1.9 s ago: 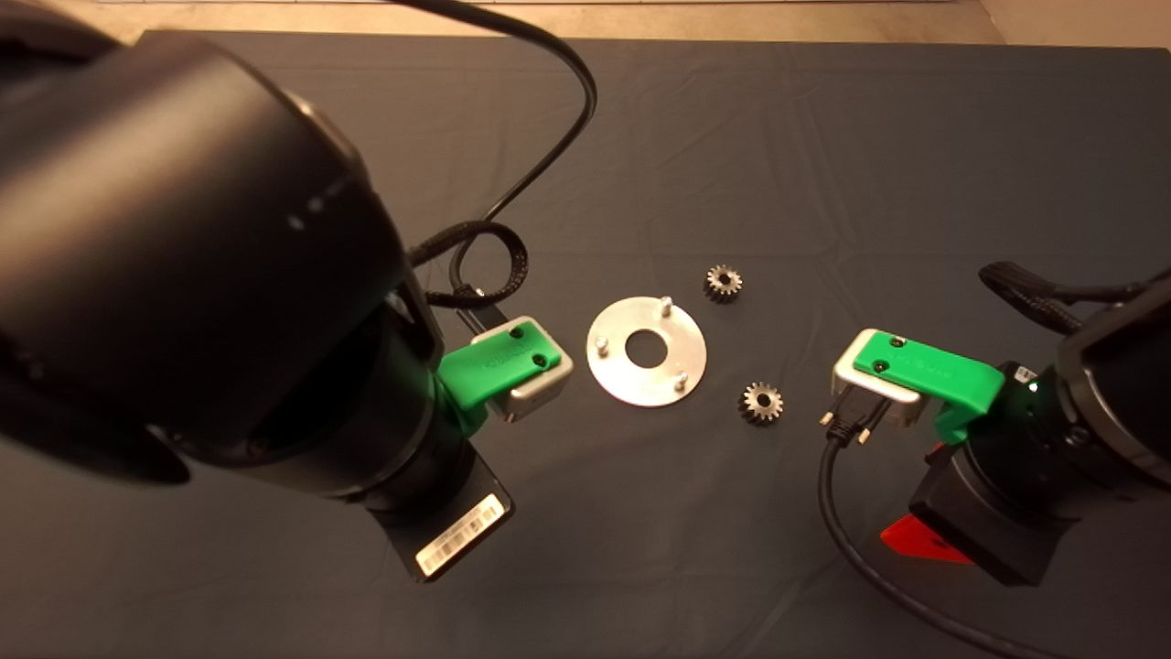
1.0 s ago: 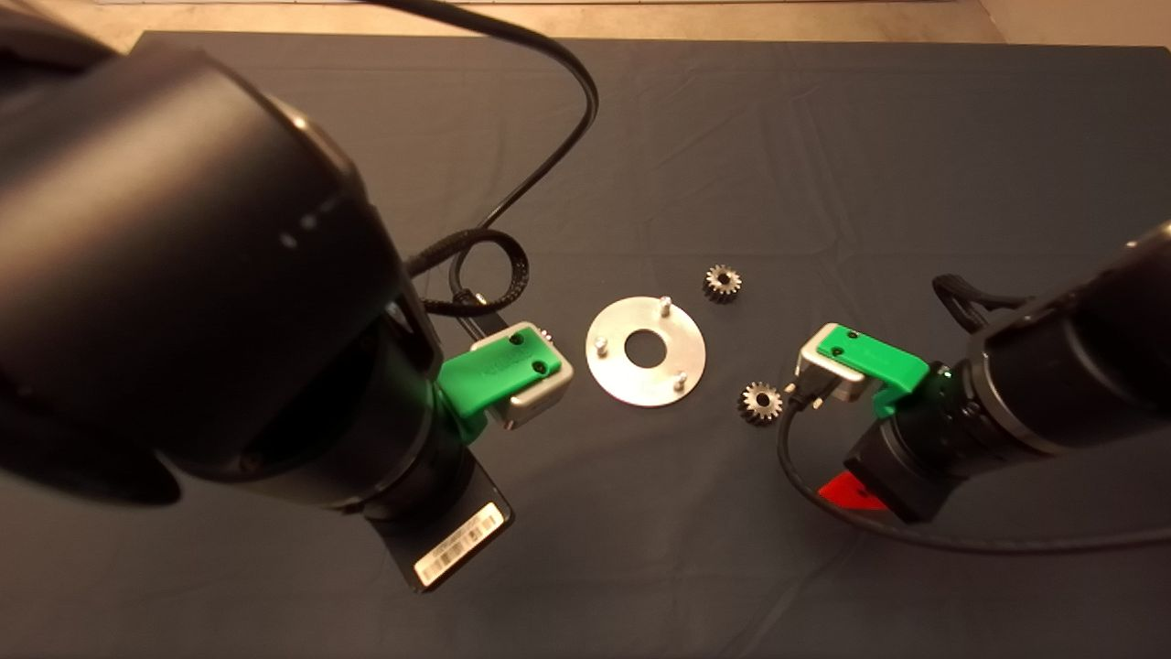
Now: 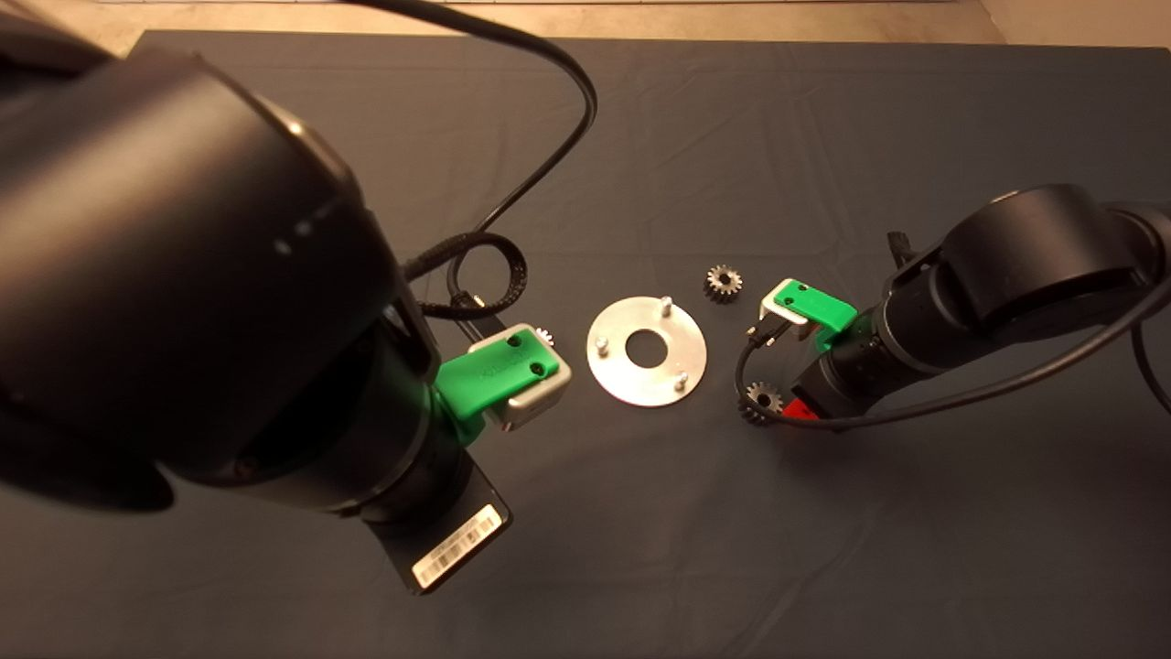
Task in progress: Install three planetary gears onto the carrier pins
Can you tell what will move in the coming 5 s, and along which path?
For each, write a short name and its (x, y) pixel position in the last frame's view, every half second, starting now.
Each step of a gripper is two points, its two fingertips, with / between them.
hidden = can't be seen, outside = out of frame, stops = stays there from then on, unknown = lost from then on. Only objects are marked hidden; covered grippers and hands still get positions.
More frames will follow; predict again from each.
robot's right gripper: (787, 416)/(822, 380) (783, 423)/(818, 388) (777, 422)/(812, 388) (773, 423)/(807, 389) (769, 432)/(803, 398) (765, 432)/(799, 398) (754, 425)/(788, 392) (755, 418)/(787, 388) (758, 417)/(782, 394) stops

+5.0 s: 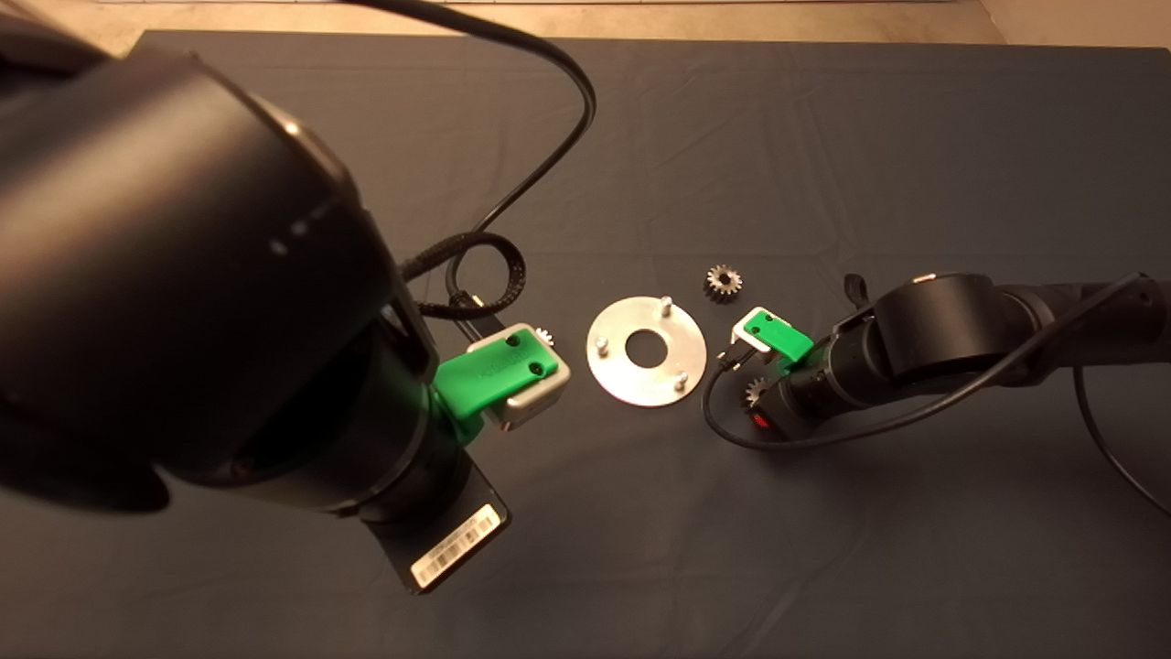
small metal gear: (763, 395) (763, 395) (763, 395) (754, 387) (736, 368) (716, 364) (697, 360) (691, 366) (692, 377) (693, 382) (688, 374)
robot's right gripper: (761, 414)/(780, 396) (761, 413)/(779, 396) (762, 413)/(779, 397) (756, 403)/(773, 387) (741, 386)/(758, 368) (719, 377)/(735, 358) (692, 366)/(709, 348) (692, 378)/(709, 360) (693, 389)/(710, 372) (696, 401)/(712, 382) (689, 387)/(704, 369)

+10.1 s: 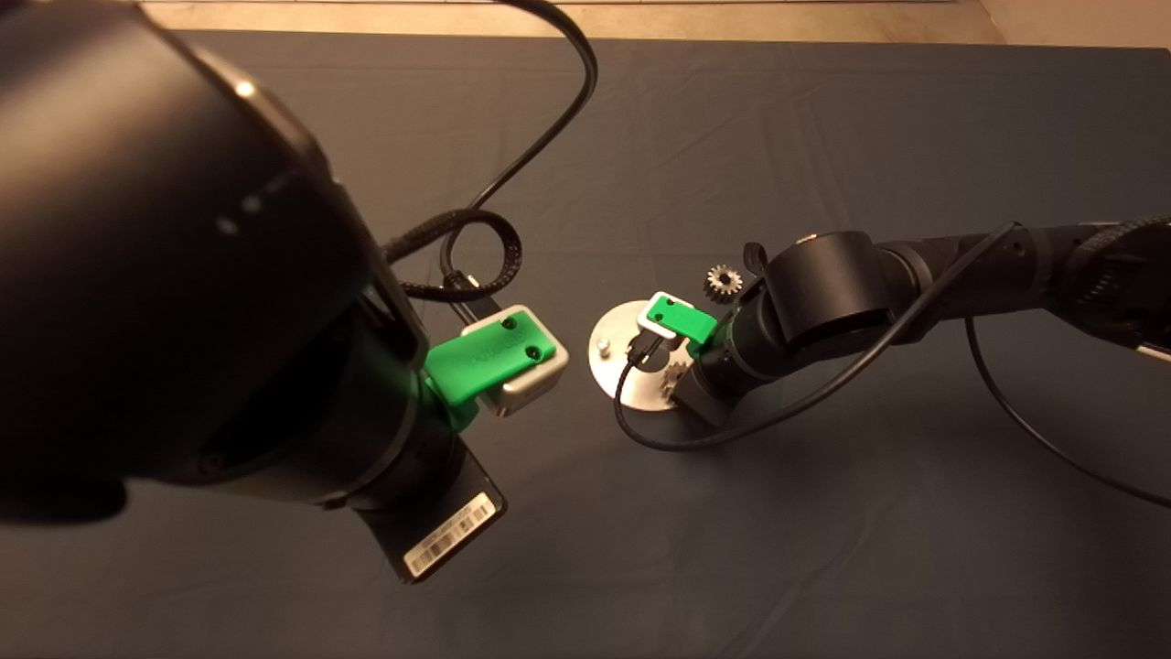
robot's right gripper: (683, 399)/(697, 379) (683, 399)/(697, 379) (682, 401)/(698, 378) (680, 404)/(700, 376) (679, 373)/(703, 341) (691, 325)/(717, 294) (743, 275)/(770, 249) (761, 265)/(788, 241) (742, 295)/(768, 273) (745, 288)/(776, 261) (733, 289)/(765, 264)

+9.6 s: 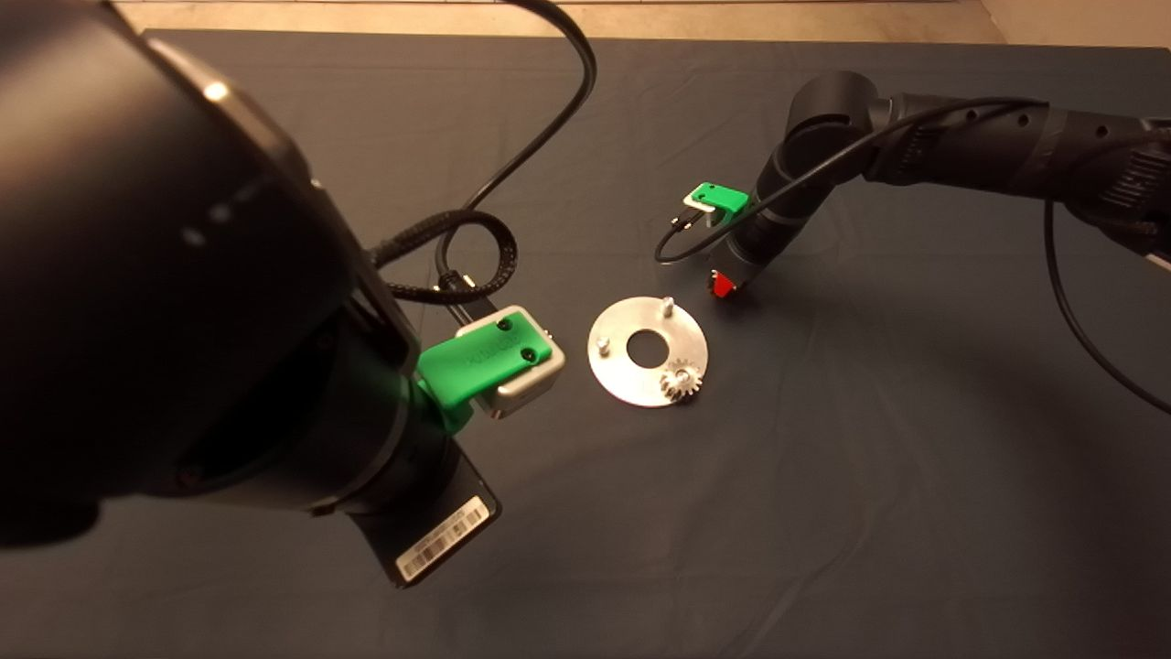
small metal gear: (725, 282) (725, 282) (725, 282) (717, 271) (704, 252) (682, 247) (680, 253) (685, 262) (686, 271) (689, 289) (693, 297)
robot's right gripper: (722, 289)/(741, 271) (723, 288)/(740, 272) (722, 288)/(738, 273) (722, 288)/(737, 273) (708, 268)/(723, 253) (674, 257)/(689, 240) (684, 252)/(698, 233) (686, 266)/(699, 247) (685, 281)/(698, 262) (689, 299)/(701, 280) (696, 303)/(707, 283)

